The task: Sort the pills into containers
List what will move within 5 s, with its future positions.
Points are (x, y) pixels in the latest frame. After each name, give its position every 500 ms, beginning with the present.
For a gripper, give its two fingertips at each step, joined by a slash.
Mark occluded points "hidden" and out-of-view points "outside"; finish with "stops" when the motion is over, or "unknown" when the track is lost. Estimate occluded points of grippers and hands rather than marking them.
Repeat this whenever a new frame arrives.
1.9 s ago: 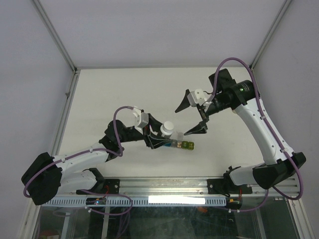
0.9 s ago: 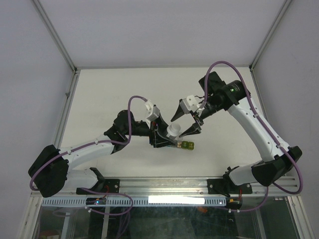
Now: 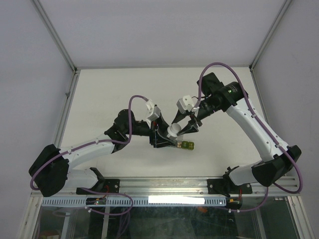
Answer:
white-capped pill bottle: (172, 132) (173, 131) (171, 127) (171, 119) (170, 120) (172, 130) (173, 132) (173, 133) (171, 131) (168, 121) (167, 116)
robot's left gripper: (177, 135)/(176, 143) (176, 134)/(177, 142) (172, 123)/(177, 131) (173, 111)/(180, 119) (173, 117)/(178, 126) (178, 132)/(177, 141) (178, 136)/(177, 144) (178, 136)/(177, 145) (176, 133)/(176, 141) (169, 115)/(175, 122) (166, 116)/(171, 123)
robot's right gripper: (177, 135)/(172, 125) (177, 134)/(173, 126) (172, 125)/(174, 120) (174, 120)/(177, 109) (186, 128)/(182, 109) (182, 136)/(174, 118) (177, 135)/(171, 123) (175, 134)/(172, 126) (173, 131)/(171, 124) (169, 117)/(173, 112) (182, 117)/(183, 103)

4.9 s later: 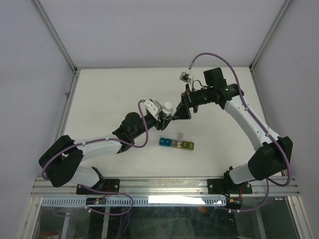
white-capped pill bottle: (166, 111) (169, 130) (171, 136) (171, 136) (169, 130) (170, 123) (172, 131) (172, 138) (172, 140) (169, 134) (168, 130)
robot's left gripper: (167, 109)/(174, 116) (173, 128)/(175, 137) (177, 139)/(176, 148) (177, 139)/(175, 148) (175, 133)/(177, 141) (169, 119)/(176, 126) (176, 126)/(179, 135) (180, 140)/(179, 150) (180, 142)/(179, 151) (174, 135)/(176, 143) (172, 122)/(178, 130)
robot's right gripper: (173, 118)/(177, 109) (187, 128)/(182, 108) (177, 141)/(170, 127) (174, 138)/(170, 130) (171, 133)/(170, 126) (169, 122)/(174, 114) (189, 122)/(186, 100) (181, 142)/(172, 126) (176, 142)/(171, 134) (170, 134)/(169, 128) (173, 124)/(177, 112)

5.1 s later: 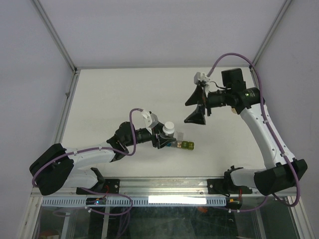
white-capped pill bottle: (168, 130) (171, 141) (171, 143) (172, 136) (172, 128) (176, 138) (177, 142) (177, 142) (176, 137) (174, 131) (174, 131)
robot's left gripper: (173, 130)/(176, 138) (178, 145)/(175, 154) (178, 147)/(175, 155) (176, 142)/(175, 151) (174, 126)/(179, 134) (180, 139)/(181, 148) (183, 144)/(182, 153) (183, 143)/(182, 152) (180, 135)/(182, 143) (179, 131)/(182, 139) (180, 131)/(182, 139)
robot's right gripper: (184, 121)/(185, 105) (182, 145)/(172, 128) (175, 145)/(169, 137) (172, 142)/(169, 135) (175, 134)/(176, 120) (186, 141)/(179, 121) (180, 147)/(173, 134) (178, 144)/(174, 136) (174, 136)/(172, 129) (177, 135)/(176, 122) (177, 135)/(175, 123)

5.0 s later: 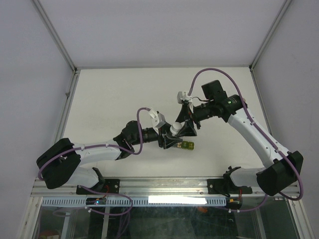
white-capped pill bottle: (174, 131) (176, 131) (194, 119) (212, 106) (224, 94) (228, 93) stops
robot's left gripper: (180, 131)/(182, 139) (180, 132)/(183, 140) (175, 128)/(181, 145) (166, 134)/(171, 153) (162, 132)/(167, 150) (163, 132)/(167, 149) (166, 134)/(167, 151) (169, 137)/(169, 148) (170, 141)/(170, 147) stops
robot's right gripper: (177, 135)/(175, 123) (176, 130)/(176, 126) (180, 130)/(180, 124) (208, 108)/(212, 105) (224, 90)/(229, 88) (228, 90)/(237, 88) (220, 90)/(230, 84) (189, 118)/(191, 116) (187, 126)/(188, 126) (184, 132)/(184, 132) (179, 138)/(179, 138)

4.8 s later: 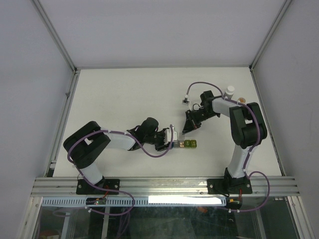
multicoloured pill organizer: (179, 144) (179, 144) (179, 143) (179, 143) (179, 143) (179, 143) (179, 143) (180, 142) (189, 135) (219, 114) (250, 92)
robot's left gripper: (171, 141)/(172, 148) (171, 141)/(172, 148) (172, 141)/(172, 148) (171, 141)/(172, 147) (172, 140)/(173, 148) (171, 134)/(174, 148) (157, 117)/(167, 130) (148, 114)/(159, 125) (146, 115)/(157, 125) stops
robot's right gripper: (182, 133)/(182, 133) (181, 142)/(181, 142) (182, 144)/(182, 144) (181, 143)/(181, 143) (182, 136)/(183, 135) (188, 131)/(190, 127) (190, 152)/(188, 136) (182, 153)/(181, 138) (184, 142)/(185, 136) (216, 123)/(220, 118) (246, 96)/(252, 93)

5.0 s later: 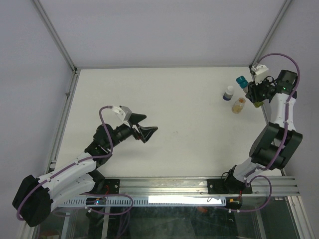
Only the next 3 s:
multicoloured pill organizer: (250, 92) (249, 97) (243, 101) (239, 111) stops
robot's left gripper: (146, 116)/(157, 127) (146, 117)/(157, 128) (146, 117)/(157, 128) (147, 117)/(158, 129) (147, 118)/(158, 129) (148, 111)/(159, 123) (133, 78)/(147, 88)
robot's right gripper: (247, 95)/(254, 92) (253, 94)/(260, 92) (241, 106)/(246, 101) (236, 118)/(240, 114) (238, 116)/(246, 111) (236, 104)/(247, 95) (238, 75)/(255, 66)

